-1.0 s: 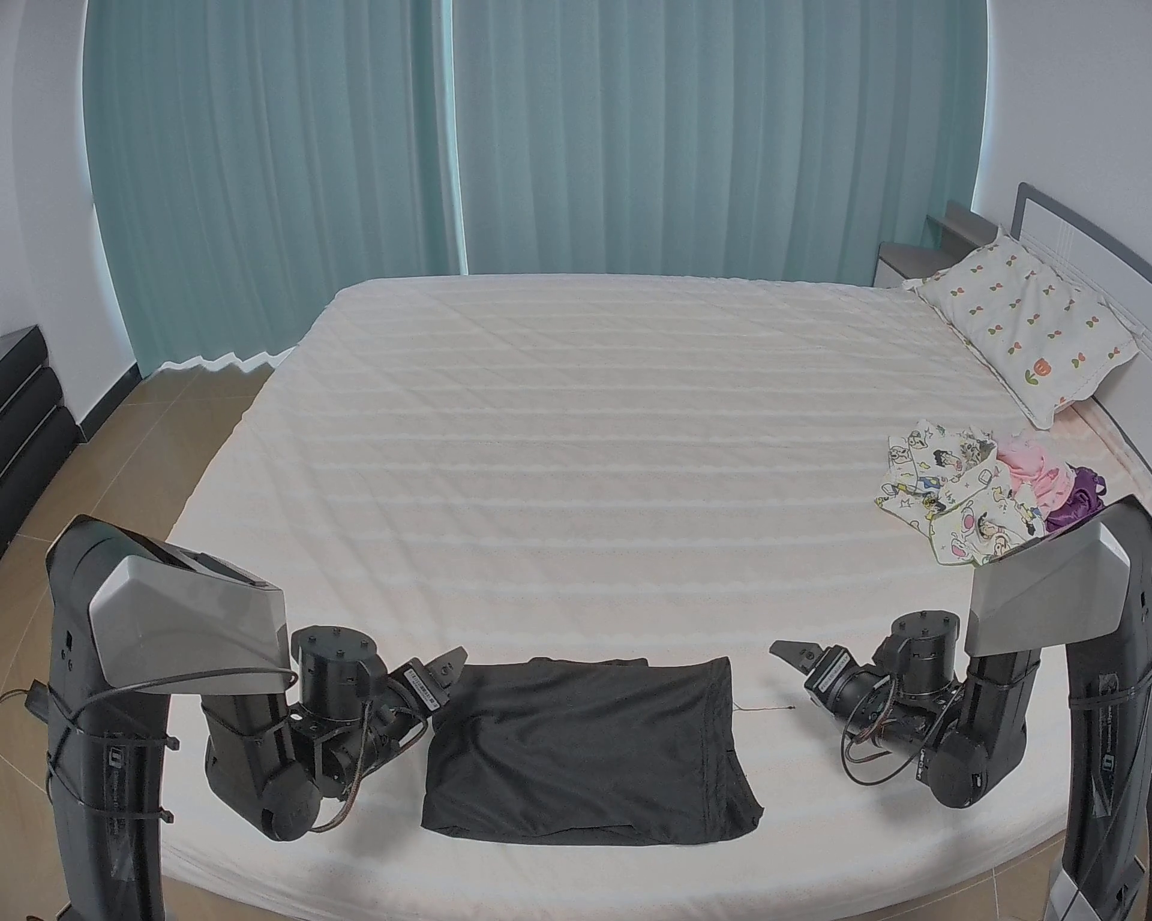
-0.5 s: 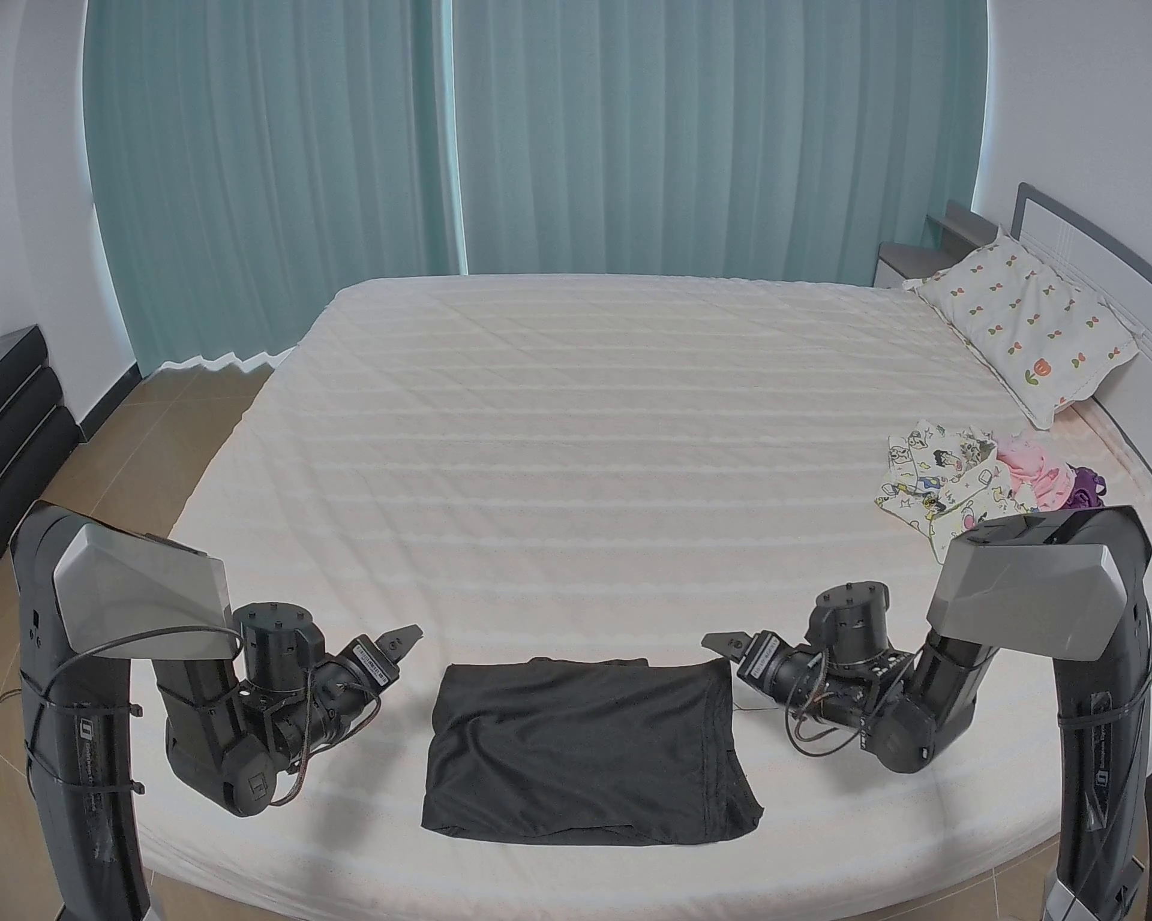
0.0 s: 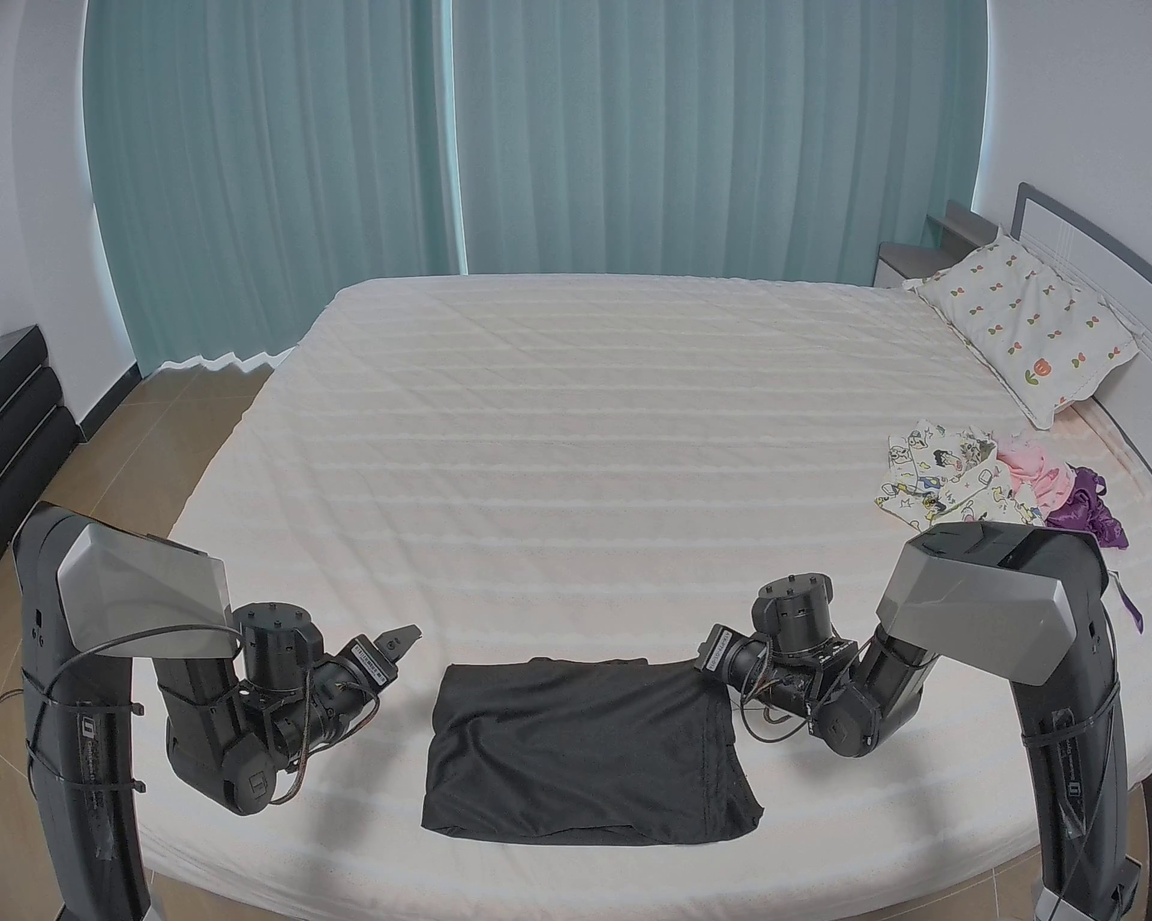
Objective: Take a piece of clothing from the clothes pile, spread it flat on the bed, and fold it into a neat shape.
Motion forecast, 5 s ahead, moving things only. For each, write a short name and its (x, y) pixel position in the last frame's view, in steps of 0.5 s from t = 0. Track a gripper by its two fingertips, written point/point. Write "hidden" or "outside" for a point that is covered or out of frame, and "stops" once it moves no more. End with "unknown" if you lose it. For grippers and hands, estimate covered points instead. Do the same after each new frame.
black garment: (587, 752) (589, 750) (589, 725) (589, 699) stops
robot's left gripper: (366, 678)/(416, 632) (370, 686)/(423, 642) (376, 691)/(429, 648) stops
robot's right gripper: (705, 645)/(709, 647) (720, 639)/(728, 643) (705, 646)/(765, 676) (677, 717)/(743, 731) (661, 743)/(731, 746) (695, 746)/(700, 746) (714, 757)/(718, 757) (693, 754)/(749, 755) (673, 711)/(737, 724) (720, 723)/(724, 724) (706, 688)/(773, 706)

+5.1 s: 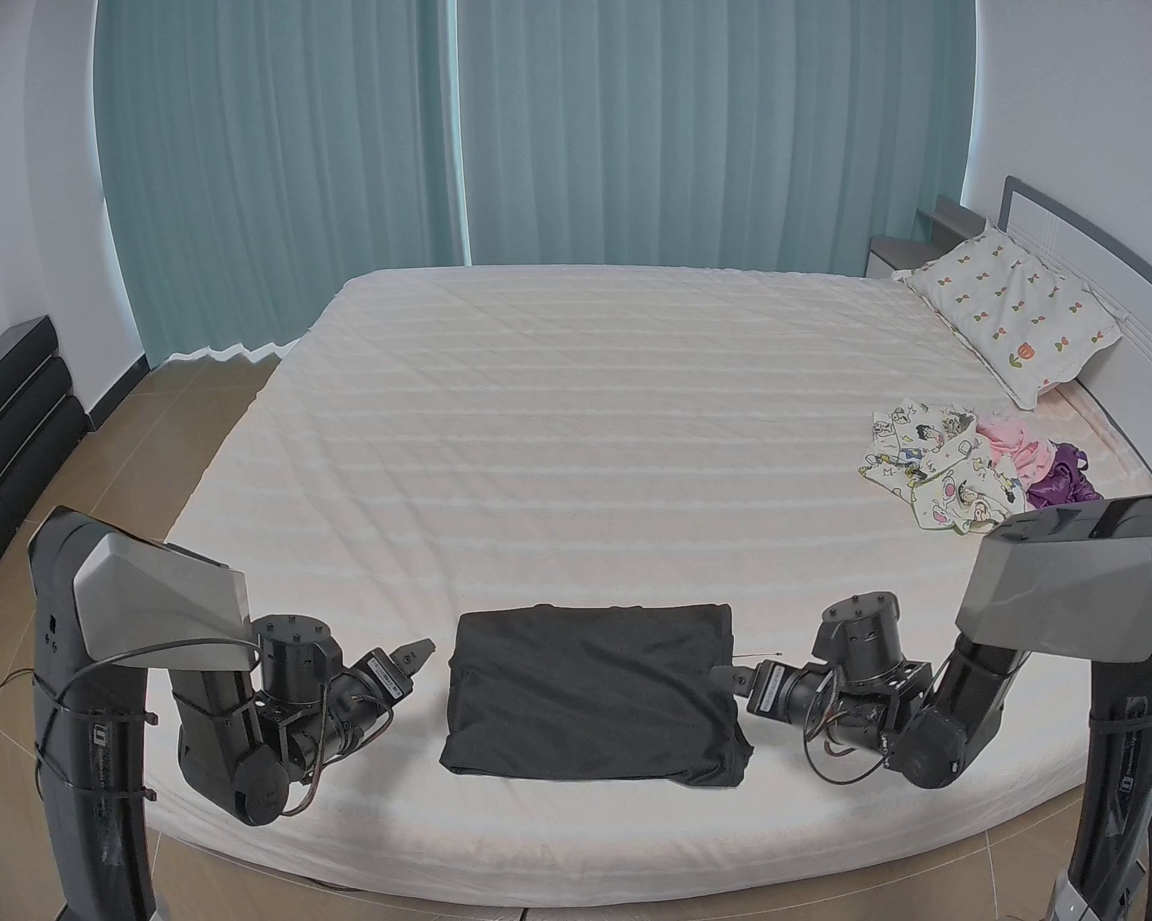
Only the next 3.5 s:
robot's left gripper: (375, 688)/(429, 646) (309, 607)/(377, 571) (144, 545)/(220, 522) (18, 626)/(88, 636) outside/(3, 687) (24, 745)/(106, 785) (60, 761)/(138, 815) (57, 768)/(139, 814)
robot's right gripper: (717, 670)/(785, 691) (829, 566)/(893, 598) (1017, 577)/(1069, 581) (1077, 710)/(1127, 689) (1089, 766)/(1145, 736) (1086, 771)/(1145, 736) stops

